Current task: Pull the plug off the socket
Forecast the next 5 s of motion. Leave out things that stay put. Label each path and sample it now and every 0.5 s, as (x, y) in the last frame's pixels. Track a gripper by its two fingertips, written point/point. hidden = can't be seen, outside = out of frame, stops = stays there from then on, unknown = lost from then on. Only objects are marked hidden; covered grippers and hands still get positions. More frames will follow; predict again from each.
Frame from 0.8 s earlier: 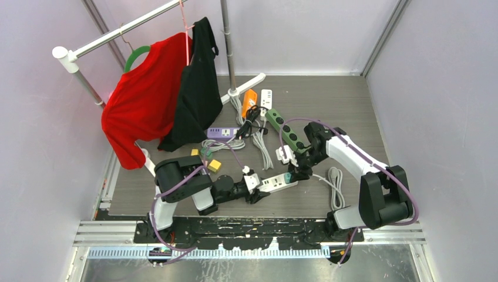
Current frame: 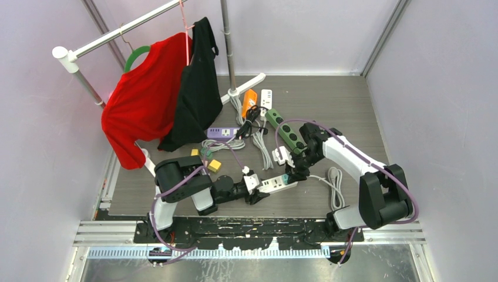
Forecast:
teal plug adapter: (286, 178) (289, 177) (289, 177) (290, 177) (290, 178) (286, 172) (282, 165) (279, 162) (278, 160) hidden hidden
robot's left gripper: (266, 182)/(270, 192) (266, 181)/(270, 192) (267, 181)/(271, 192) (267, 181)/(271, 192) (267, 181)/(271, 192) (262, 179)/(271, 197) (260, 171)/(273, 185) (262, 164)/(279, 171) (269, 162)/(286, 168) (273, 162)/(282, 165) (251, 171)/(260, 175)
robot's right gripper: (288, 182)/(286, 175) (290, 180)/(288, 173) (291, 180)/(289, 173) (291, 180)/(289, 174) (291, 182)/(289, 175) (286, 175)/(285, 169) (280, 165)/(281, 161) (277, 162)/(279, 159) (277, 161)/(279, 159) (275, 161)/(278, 159) (276, 167)/(281, 158)

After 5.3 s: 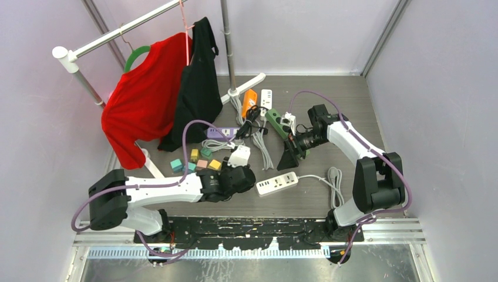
robot's left gripper: (232, 174)/(241, 177) (211, 174)/(221, 175) (193, 177)/(203, 176) (191, 180)/(201, 179) (189, 180)/(207, 178) (197, 170)/(220, 170) (189, 132)/(212, 139) (177, 111)/(199, 124) (155, 111)/(173, 126) (150, 117)/(168, 133) (153, 121)/(171, 136)
robot's right gripper: (277, 168)/(282, 158) (278, 168)/(282, 157) (278, 168)/(282, 157) (278, 168)/(282, 157) (278, 168)/(282, 157) (282, 168)/(286, 157) (321, 115)/(345, 105) (328, 91)/(357, 80) (338, 83)/(367, 79) (341, 84)/(371, 81) (340, 85)/(370, 82)

